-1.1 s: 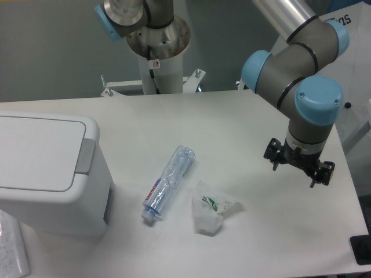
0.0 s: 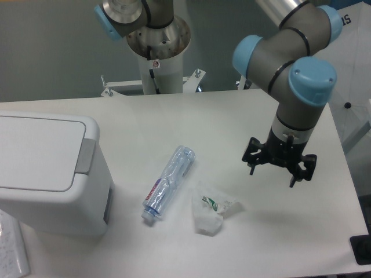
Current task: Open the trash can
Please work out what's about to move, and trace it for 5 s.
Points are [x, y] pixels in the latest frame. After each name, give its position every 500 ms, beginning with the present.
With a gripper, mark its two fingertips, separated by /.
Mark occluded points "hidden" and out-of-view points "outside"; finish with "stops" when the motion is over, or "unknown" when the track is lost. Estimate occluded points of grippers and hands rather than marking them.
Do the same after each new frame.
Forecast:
gripper: [290, 185]/[253, 173] [278, 184]/[239, 175] [249, 175]/[209, 166] [180, 176]/[137, 162] [136, 157]/[94, 140] [132, 176]/[91, 158] [125, 176]/[85, 158] [125, 177]/[85, 158] [126, 180]/[85, 161] [128, 180]/[88, 162] [128, 176]/[86, 158]

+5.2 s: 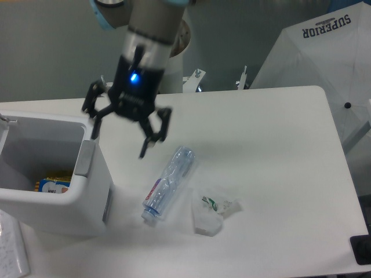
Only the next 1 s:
gripper: [132, 158]/[88, 140] [203, 150]/[157, 139] [268, 182]/[224, 177]

